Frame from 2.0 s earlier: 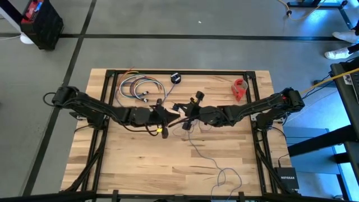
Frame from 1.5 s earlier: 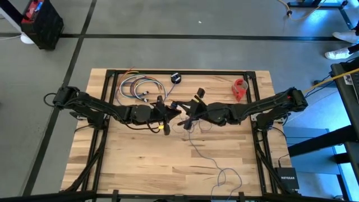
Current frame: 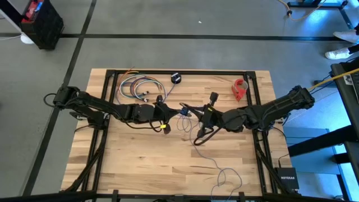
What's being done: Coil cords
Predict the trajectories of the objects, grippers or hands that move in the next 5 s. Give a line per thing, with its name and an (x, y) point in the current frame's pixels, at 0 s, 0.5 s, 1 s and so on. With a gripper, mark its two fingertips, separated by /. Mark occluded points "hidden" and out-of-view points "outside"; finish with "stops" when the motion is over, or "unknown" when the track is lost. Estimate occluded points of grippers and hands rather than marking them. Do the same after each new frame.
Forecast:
thin white cord with blue plug: (184, 116) (185, 118) (186, 119) (187, 121) (182, 118) (177, 115) (174, 112) (175, 111) stops
robot's right gripper: (188, 109)/(188, 109) (191, 109)/(191, 109) (191, 116)/(191, 115) (191, 121)/(191, 121) (184, 114)/(184, 114) (177, 108)/(177, 108) (173, 105)/(173, 105) (175, 102)/(175, 102) (177, 99)/(177, 99) stops

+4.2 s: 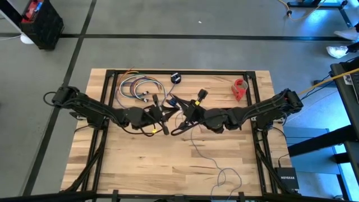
thin white cord with blue plug: (176, 109) (175, 109) (175, 109) (175, 109) (175, 109) (175, 109) (178, 105) (185, 95) (191, 90) (190, 96) (181, 109)
robot's left gripper: (180, 110)/(180, 110) (181, 110)/(181, 110) (180, 109)/(181, 112) (180, 110)/(181, 114) (179, 115)/(180, 119) (179, 110)/(180, 114) (176, 114)/(176, 114) (172, 114)/(172, 114) (171, 115)/(171, 120) (174, 114)/(175, 119) (184, 113)/(185, 119)
robot's right gripper: (177, 99)/(177, 98) (174, 98)/(174, 98) (176, 98)/(176, 97) (175, 99)/(175, 99) (175, 99)/(175, 99) (175, 100)/(175, 100) (176, 99)/(176, 99) (194, 83)/(194, 82) (199, 78)/(199, 78) (194, 85)/(194, 84) (182, 99)/(182, 98)

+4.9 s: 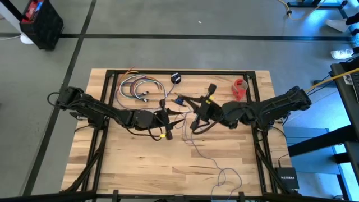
thin white cord with blue plug: (182, 108) (179, 113) (178, 115) (178, 116) (178, 116) (180, 119) (181, 125) (179, 125) (178, 122) (176, 118) (175, 114)
robot's left gripper: (183, 114)/(184, 119) (184, 116)/(185, 121) (183, 121)/(183, 126) (182, 119)/(182, 124) (186, 120)/(186, 125) (184, 117)/(184, 117) (176, 112)/(176, 113) (172, 112)/(172, 112) (173, 115)/(173, 115) (178, 116)/(178, 116) (178, 114)/(178, 115)
robot's right gripper: (183, 96)/(183, 96) (178, 106)/(178, 106) (178, 106)/(178, 106) (177, 107)/(177, 107) (177, 108)/(177, 108) (178, 110)/(178, 110) (187, 118)/(187, 118) (186, 121)/(186, 121) (183, 109)/(183, 109) (174, 104)/(174, 104) (174, 99)/(174, 99)

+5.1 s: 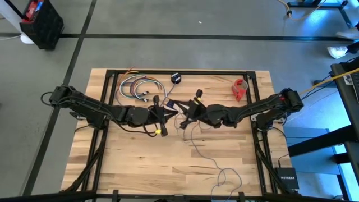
thin white cord with blue plug: (175, 113) (175, 110) (177, 115) (181, 122) (183, 119) (183, 113) (179, 109) (178, 107) (181, 107) (183, 113) (186, 119)
robot's left gripper: (178, 114)/(178, 115) (178, 115)/(178, 115) (175, 110)/(175, 110) (172, 108)/(172, 108) (172, 107)/(172, 107) (179, 112)/(179, 113) (185, 115)/(185, 115) (185, 114)/(185, 114) (184, 115)/(185, 115) (181, 109)/(181, 109) (186, 121)/(186, 125)
robot's right gripper: (174, 99)/(174, 99) (176, 98)/(176, 98) (181, 107)/(181, 107) (187, 122)/(187, 122) (193, 114)/(193, 114) (188, 106)/(188, 106) (182, 100)/(182, 100) (180, 99)/(181, 98) (185, 101)/(185, 101) (190, 114)/(190, 113) (190, 113)/(190, 113)

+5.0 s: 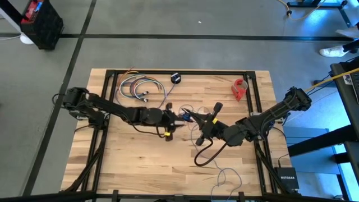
thin white cord with blue plug: (186, 119) (186, 120) (186, 120) (187, 119) (187, 120) (186, 118) (182, 113) (178, 108) (178, 109) (181, 114) (182, 116)
robot's left gripper: (186, 121)/(186, 125) (197, 125)/(197, 132) (199, 127)/(198, 133) (195, 125)/(195, 125) (175, 110)/(175, 111) (170, 108)/(170, 109) (177, 115)/(177, 115) (181, 116)/(181, 116) (179, 114)/(179, 114) (175, 109)/(175, 109) (175, 109)/(175, 109)
robot's right gripper: (190, 113)/(190, 113) (190, 114)/(190, 113) (190, 114)/(190, 113) (190, 116)/(190, 116) (195, 119)/(195, 119) (196, 117)/(196, 117) (186, 110)/(186, 110) (181, 100)/(181, 100) (181, 100)/(181, 99) (187, 111)/(187, 111) (189, 117)/(189, 117)

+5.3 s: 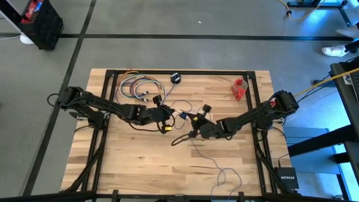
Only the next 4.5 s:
thin white cord with blue plug: (181, 114) (182, 116) (182, 117) (183, 115) (184, 112) (184, 112) (186, 113) (189, 117) (188, 116) (187, 114)
robot's left gripper: (175, 110)/(175, 110) (170, 112)/(170, 112) (166, 111)/(167, 114) (174, 114)/(174, 118) (183, 116)/(183, 120) (187, 116)/(188, 120) (185, 115)/(185, 115) (180, 109)/(180, 109) (182, 112)/(182, 112) (189, 120)/(189, 120)
robot's right gripper: (188, 115)/(188, 114) (189, 115)/(189, 115) (189, 115)/(189, 115) (188, 113)/(188, 113) (190, 110)/(190, 110) (190, 110)/(190, 110) (192, 113)/(192, 112) (196, 119)/(196, 119) (195, 114)/(195, 114) (193, 112)/(193, 112)

